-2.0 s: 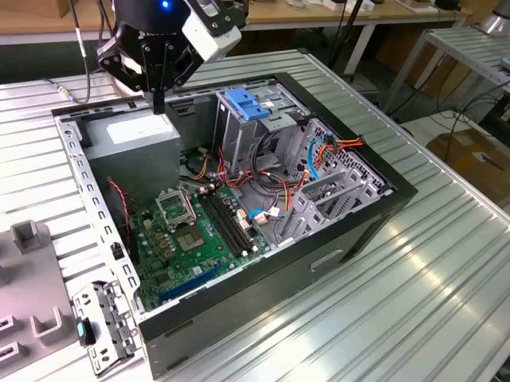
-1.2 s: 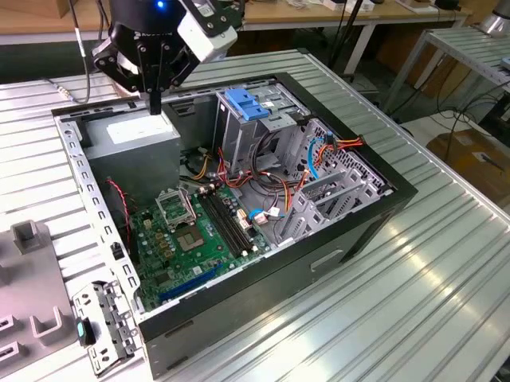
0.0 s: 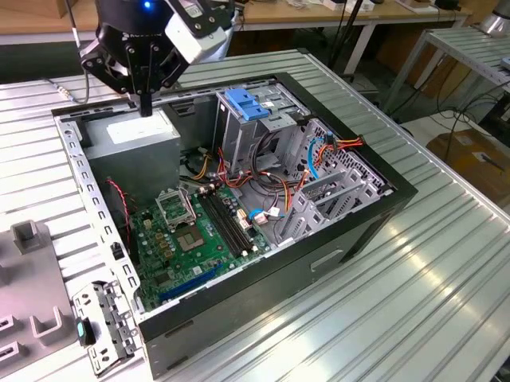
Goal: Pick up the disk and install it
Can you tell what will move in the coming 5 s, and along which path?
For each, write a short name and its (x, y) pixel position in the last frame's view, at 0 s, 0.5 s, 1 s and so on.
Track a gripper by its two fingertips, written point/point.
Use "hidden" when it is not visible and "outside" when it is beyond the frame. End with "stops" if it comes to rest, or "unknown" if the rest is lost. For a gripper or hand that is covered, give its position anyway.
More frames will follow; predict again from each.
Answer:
gripper: (149, 117)/(149, 117) (146, 118)/(146, 118) (142, 119)/(141, 119) (139, 119)/(139, 119) (136, 120)/(136, 120) (134, 120)/(134, 120) (132, 121)/(131, 121) (130, 121)/(129, 121) (127, 122)/(127, 122) stops

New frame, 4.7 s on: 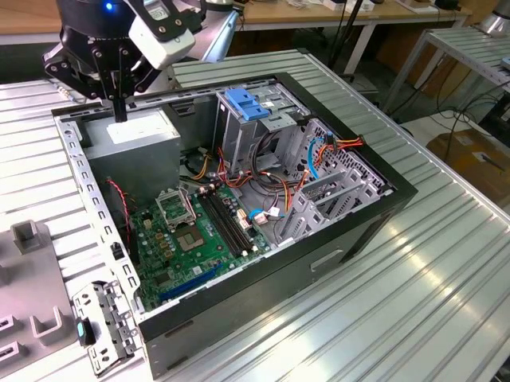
gripper: (125, 123)/(124, 123) (123, 123)/(122, 123) (121, 123)/(121, 123) (120, 124)/(119, 124) (117, 124)/(117, 124) (115, 125)/(115, 125) (111, 126)/(111, 126) (109, 126)/(109, 126) (107, 127)/(106, 127) (104, 128)/(103, 128) (102, 128)/(101, 128)

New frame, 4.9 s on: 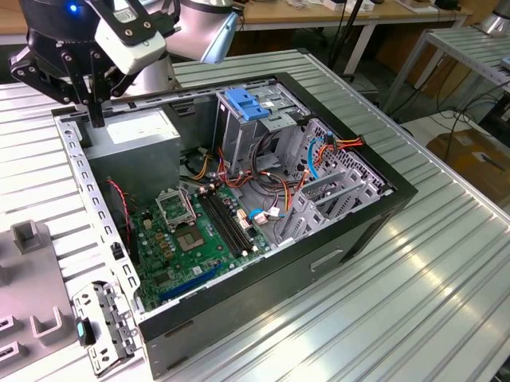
gripper: (102, 128)/(102, 128) (99, 129)/(99, 129) (97, 129)/(97, 129) (94, 130)/(94, 130) (90, 131)/(90, 131) (86, 132)/(85, 132) (81, 133)/(81, 133) (77, 134)/(77, 134) (72, 135)/(72, 135) (67, 136)/(66, 136) (63, 137)/(62, 137)

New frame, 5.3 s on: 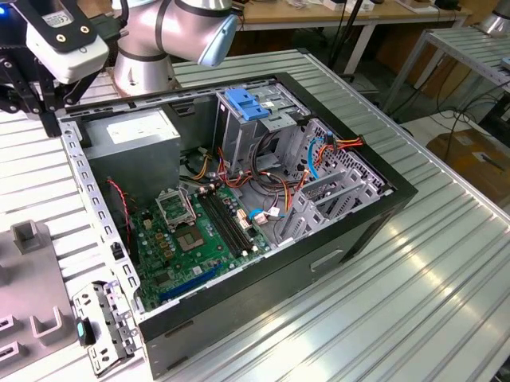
gripper: (60, 138)/(60, 138) (54, 139)/(54, 139) (50, 140)/(49, 140) (46, 141)/(45, 141) (42, 142)/(41, 142) (37, 143)/(36, 143) (33, 144)/(32, 144) (28, 145)/(28, 145) (23, 147)/(22, 147) stops

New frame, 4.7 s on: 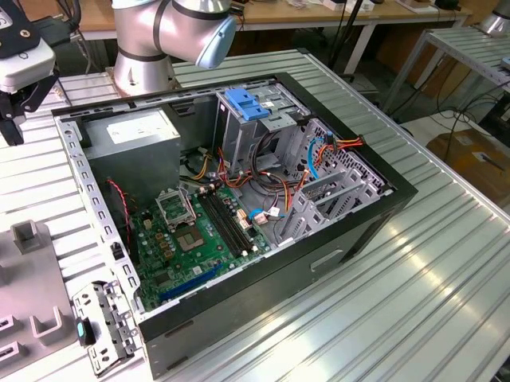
gripper: (22, 147)/(22, 147) (20, 147)/(20, 147) (13, 148)/(12, 148) (8, 147)/(7, 148) outside outside outside outside outside outside outside

